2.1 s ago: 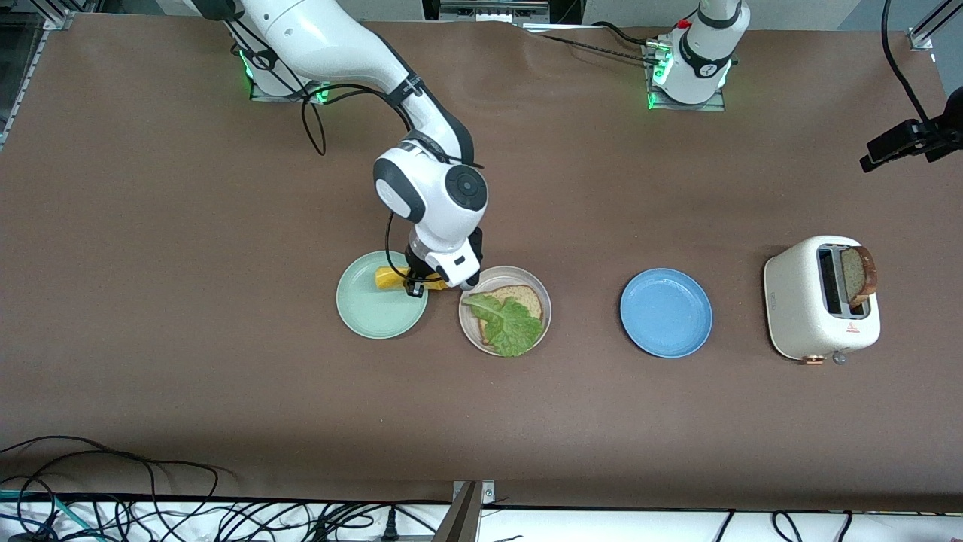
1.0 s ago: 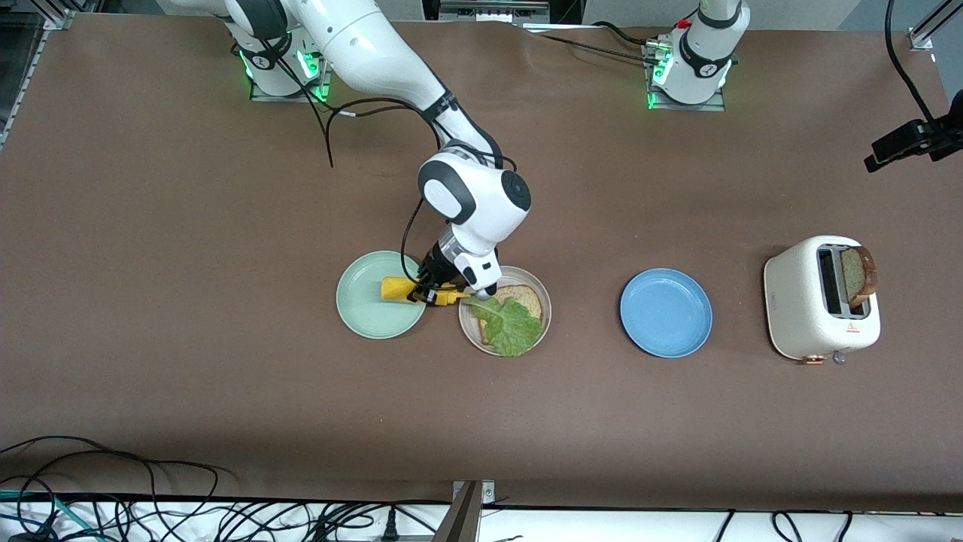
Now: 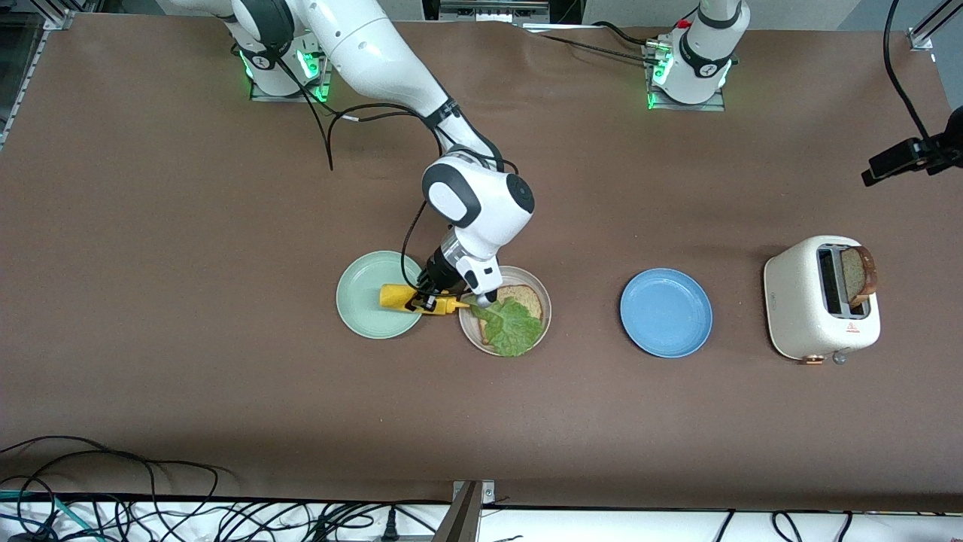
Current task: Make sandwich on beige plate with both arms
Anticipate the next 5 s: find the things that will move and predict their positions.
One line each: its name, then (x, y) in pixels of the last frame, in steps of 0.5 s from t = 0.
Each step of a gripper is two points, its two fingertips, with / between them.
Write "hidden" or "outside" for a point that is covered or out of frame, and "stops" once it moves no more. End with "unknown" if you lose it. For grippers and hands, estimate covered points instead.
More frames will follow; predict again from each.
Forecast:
yellow mustard bottle: (417, 300) (382, 309) (348, 320) (285, 314) (257, 291) (245, 268) (232, 245) (231, 237) stops
toasted bread slice: (856, 277) (856, 277) (856, 277) (856, 277) (859, 277) (864, 276) (870, 276) (843, 274) (801, 271) (759, 268) (619, 283)
robot's left gripper: (866, 180)/(925, 170) (861, 208)/(914, 195) (862, 234)/(911, 226) (857, 254)/(903, 254) (848, 259)/(891, 260) (849, 260)/(871, 261) (866, 260)/(871, 260) (926, 223)/(932, 223) (912, 224)/(918, 225) (772, 242)/(776, 242) (627, 258)/(630, 258)
robot's right gripper: (408, 309)/(408, 306) (377, 316)/(378, 314) (327, 318)/(329, 315) (279, 310)/(281, 307) (262, 298)/(263, 295) (241, 274)/(242, 270) (237, 250)/(237, 247) (247, 243)/(248, 240) (246, 242)/(247, 239) (251, 242)/(252, 239) (249, 249)/(254, 233)

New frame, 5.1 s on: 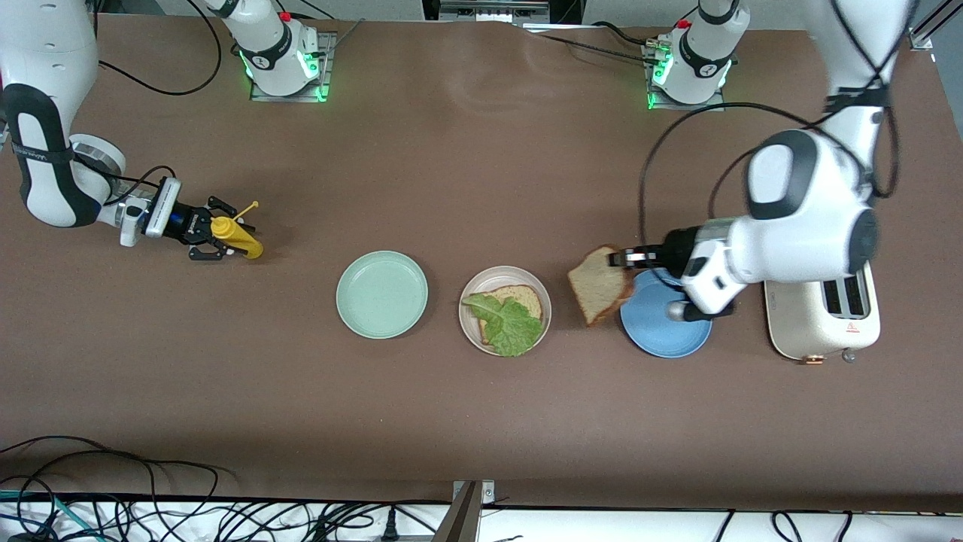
toasted bread slice: (600, 285) (518, 291) (501, 311) (503, 320) (505, 329) stops
robot's left gripper: (607, 259)/(611, 259) (523, 268)/(526, 268) (504, 287)/(507, 287) (495, 293)/(498, 293) (512, 307)/(516, 305) (515, 309)/(536, 300) (530, 319)/(558, 307) (658, 317)/(691, 307) (764, 269)/(803, 260) (807, 172)/(858, 163) (823, 166)/(881, 154)
robot's right gripper: (248, 251)/(254, 231) (241, 257)/(252, 223) (220, 249)/(232, 214) (188, 241)/(199, 204) (148, 246)/(157, 205) (116, 252)/(129, 207) (81, 254)/(117, 217) (65, 239)/(118, 224) (81, 215)/(136, 220) (77, 195)/(133, 206) (82, 190)/(139, 201)

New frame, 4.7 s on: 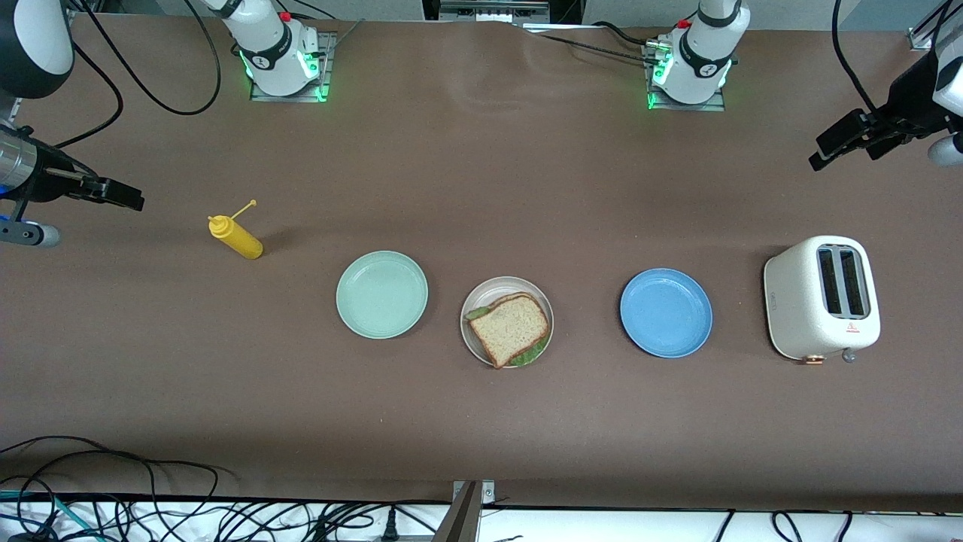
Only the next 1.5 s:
robot's left gripper: (813, 165)/(867, 155) (834, 167)/(894, 153) (839, 170)/(898, 156) (811, 167)/(871, 154)

